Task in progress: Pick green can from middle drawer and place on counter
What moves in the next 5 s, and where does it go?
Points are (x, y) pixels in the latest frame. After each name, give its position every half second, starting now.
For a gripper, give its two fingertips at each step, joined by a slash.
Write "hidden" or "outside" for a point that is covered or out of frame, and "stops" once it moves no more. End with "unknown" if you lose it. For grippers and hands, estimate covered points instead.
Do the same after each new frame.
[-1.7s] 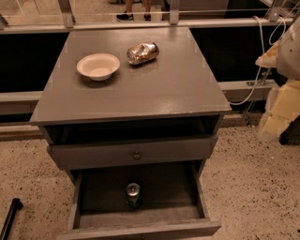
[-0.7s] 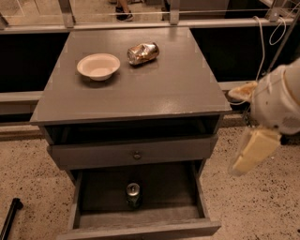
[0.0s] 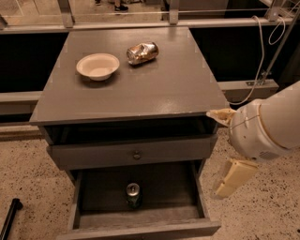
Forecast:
robot gripper: (207, 113)/(214, 196) (189, 121)/(191, 196) (177, 130)/(172, 200) (166, 141)/(157, 206) (161, 148)/(151, 211) (154, 160)/(145, 220) (149, 170)/(139, 226) (147, 175)/(135, 227) (147, 174)/(132, 221) (143, 174)/(127, 214) (139, 174)/(122, 207)

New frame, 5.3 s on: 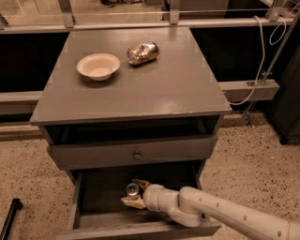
green soda can: (134, 195) (137, 190) (149, 174) (152, 167) (152, 165) (155, 160) (159, 153) (156, 133) (145, 100) (141, 85) (139, 76)
robot gripper: (132, 180)/(121, 200) (134, 176)/(126, 193) (143, 162)/(137, 178) (146, 156)/(142, 174) (145, 155)/(142, 174) (146, 151)/(148, 171) (146, 144)/(154, 168) (142, 122)/(149, 148) (131, 86)/(139, 115) (129, 68)/(130, 93) (130, 59)/(125, 75)

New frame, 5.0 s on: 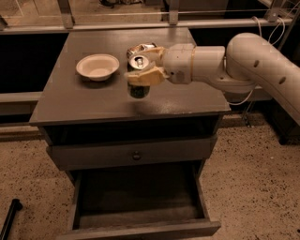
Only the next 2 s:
green soda can: (139, 76) (140, 68) (149, 72) (152, 71) (156, 71)
robot gripper: (130, 59)/(125, 75) (133, 51)/(125, 65) (140, 54)/(133, 66) (144, 51)/(134, 68) (150, 45)/(130, 77)

